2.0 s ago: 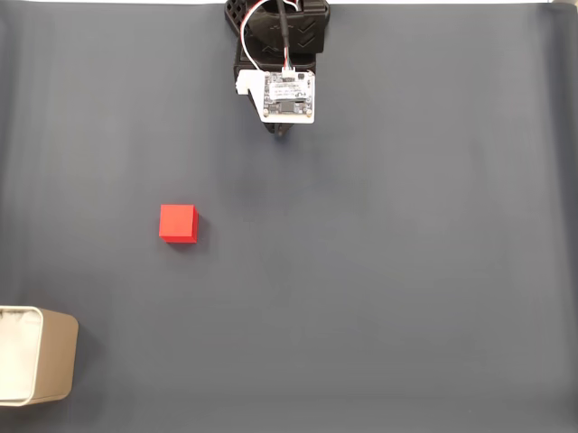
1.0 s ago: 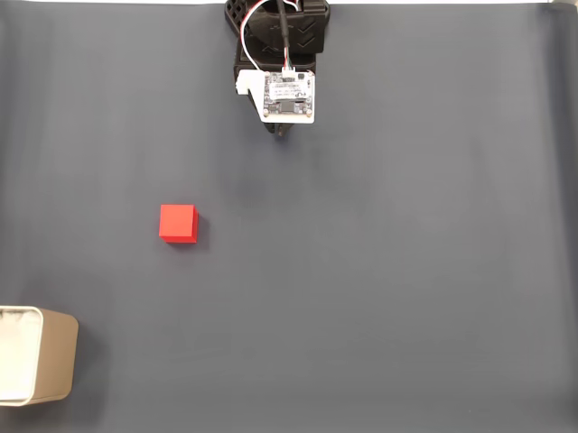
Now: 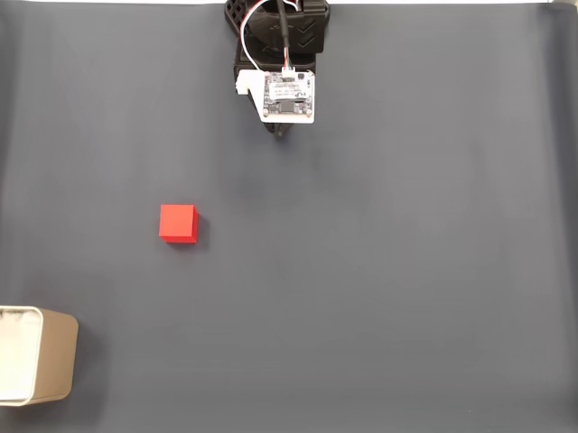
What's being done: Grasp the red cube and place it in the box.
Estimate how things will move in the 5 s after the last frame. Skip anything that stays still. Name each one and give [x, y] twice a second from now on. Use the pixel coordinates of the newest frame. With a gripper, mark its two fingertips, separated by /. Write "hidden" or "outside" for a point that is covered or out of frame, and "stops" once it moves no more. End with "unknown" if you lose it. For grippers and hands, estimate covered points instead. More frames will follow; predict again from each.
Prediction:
black robot gripper: [273, 133]/[280, 135] [273, 133]/[280, 135] [273, 144]/[283, 147] [263, 156]/[274, 159] [206, 152]/[225, 165] [178, 160]/[213, 182] [169, 174]/[224, 205] [148, 191]/[217, 228] [136, 199]/[212, 235] [145, 201]/[222, 232] [150, 206]/[228, 235]

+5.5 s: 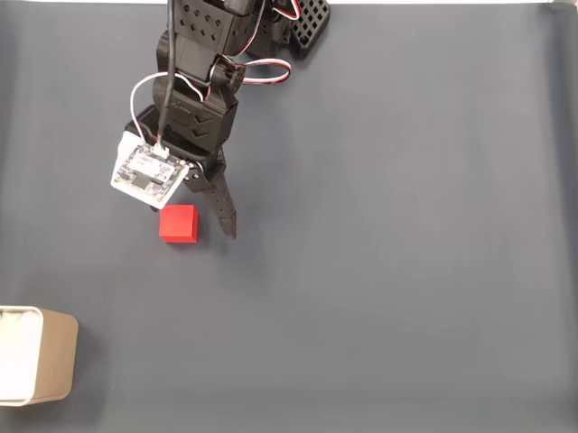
red cube: [179, 223] [179, 223] [179, 223] [182, 223] [186, 223] [188, 223] [189, 223] [190, 224] [188, 223] [194, 212] [170, 222]
black robot gripper: [154, 210]/[233, 238] [155, 212]/[234, 240] [157, 213]/[234, 242] [160, 213]/[238, 241] [167, 211]/[247, 238] [169, 214]/[249, 239] [170, 218]/[249, 242] [171, 222]/[249, 244] [170, 224]/[212, 242] [176, 218]/[213, 231] [151, 228]/[191, 246]

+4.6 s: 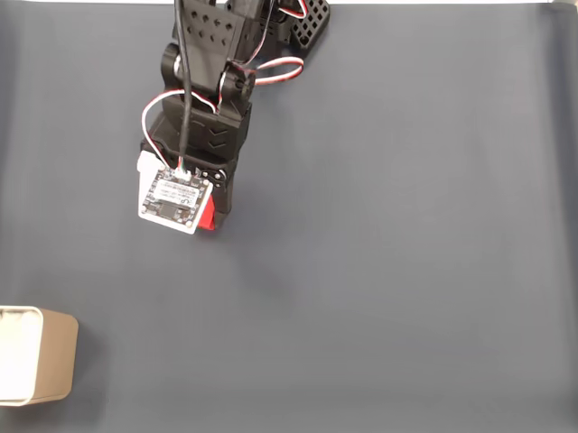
red cube: [196, 209] [163, 226] [90, 270] [46, 308] [11, 327] [3, 328] [2, 325] [0, 323] [4, 350] [10, 348] [17, 346]
black robot gripper: [178, 216]/[216, 228] [144, 231]/[185, 251] [70, 259]/[111, 296] [26, 294]/[63, 335] [4, 313]/[28, 355] [0, 317]/[12, 358] [0, 318]/[1, 357] [0, 316]/[0, 355] [0, 316]/[0, 367] [0, 316]/[9, 384] [0, 316]/[17, 401]

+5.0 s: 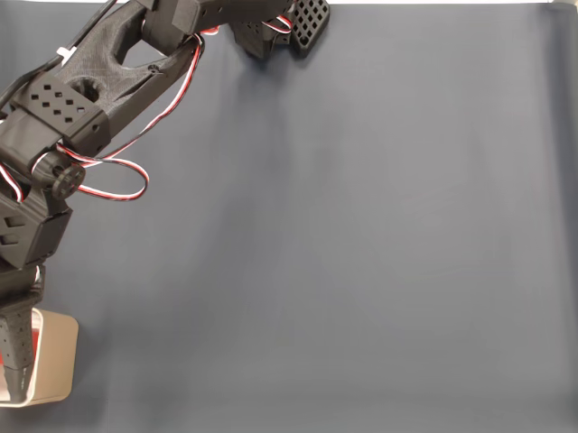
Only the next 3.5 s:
black robot gripper: [0, 316]/[17, 401] [0, 307]/[11, 354] [63, 284]/[72, 302] [221, 239]/[232, 245] [259, 191]/[270, 196] [268, 160]/[278, 164] [271, 138]/[280, 142] [273, 133]/[280, 137]

